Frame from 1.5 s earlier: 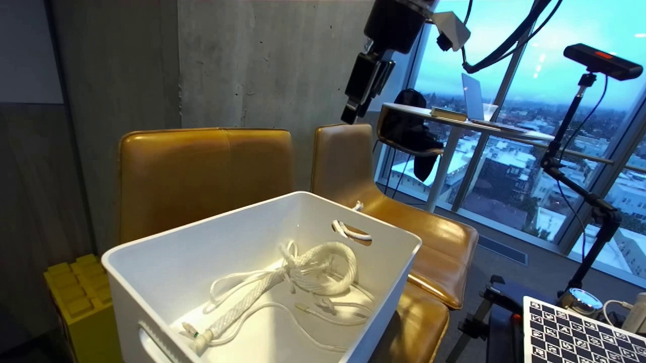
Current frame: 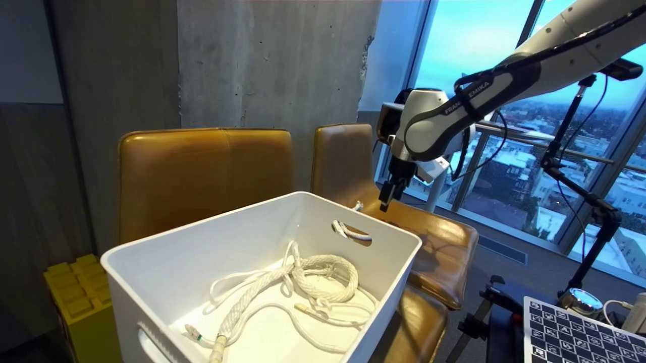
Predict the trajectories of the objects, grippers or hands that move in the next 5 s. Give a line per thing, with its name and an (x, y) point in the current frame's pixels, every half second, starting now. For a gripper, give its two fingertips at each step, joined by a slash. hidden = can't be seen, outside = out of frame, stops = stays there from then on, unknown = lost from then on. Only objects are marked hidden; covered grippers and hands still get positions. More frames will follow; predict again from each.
thick white braided rope: (361, 228) (361, 228) (361, 228) (361, 228) (361, 227) (360, 225) (357, 198) (347, 162) (305, 111) (329, 116) (353, 156)
gripper: (397, 199)/(384, 210) (386, 201)/(372, 211) (374, 211)/(359, 222) (382, 224)/(368, 235) (384, 226)/(376, 231) (381, 225)/(380, 225) (362, 184)/(361, 185) (337, 126)/(335, 126) (318, 55)/(316, 55) outside (371, 52)/(371, 52)

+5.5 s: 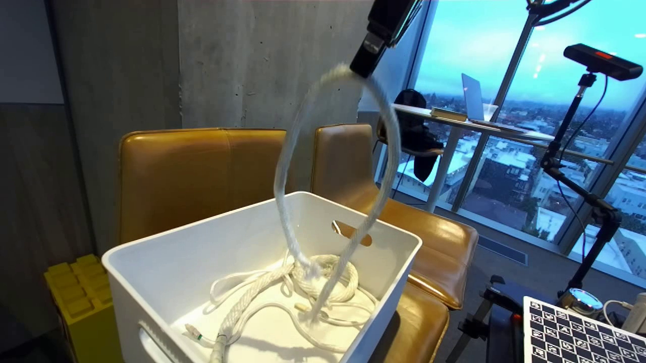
thick white braided rope: (336, 187) (324, 292) (323, 298) (323, 298) (323, 298) (323, 298) (323, 298) (323, 298) (323, 298) (320, 300) (318, 301)
thin white cord bundle: (336, 240) (336, 240) (336, 240) (336, 240) (336, 240) (336, 240) (336, 240) (336, 240) (336, 240) (325, 214) (325, 148)
gripper: (361, 75)/(359, 75) (381, 94)/(376, 96) (407, 133)/(402, 142) (402, 167)/(394, 177) (379, 196)/(370, 209) (357, 208)/(347, 222) (351, 220)/(339, 235) (349, 236)/(340, 247) (344, 236)/(342, 239) (335, 222)/(334, 223) (326, 143)/(325, 143)

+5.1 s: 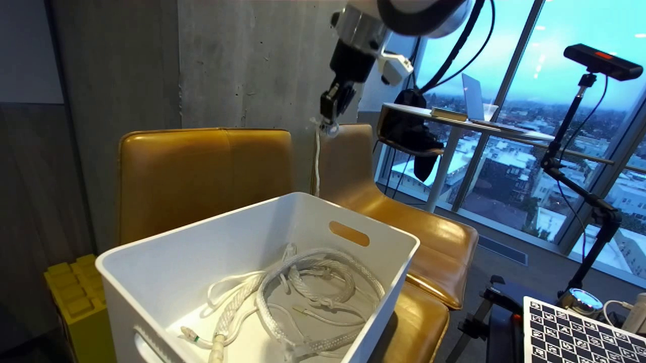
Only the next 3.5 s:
thin white cord bundle: (325, 138) (306, 81) (308, 115) (312, 175) (307, 258) (304, 302) stops
gripper: (325, 131)/(325, 131) (311, 67)/(310, 67) (305, 109)/(304, 109) (322, 145)/(321, 145) (349, 151)/(342, 160) (375, 139)/(364, 154) stops

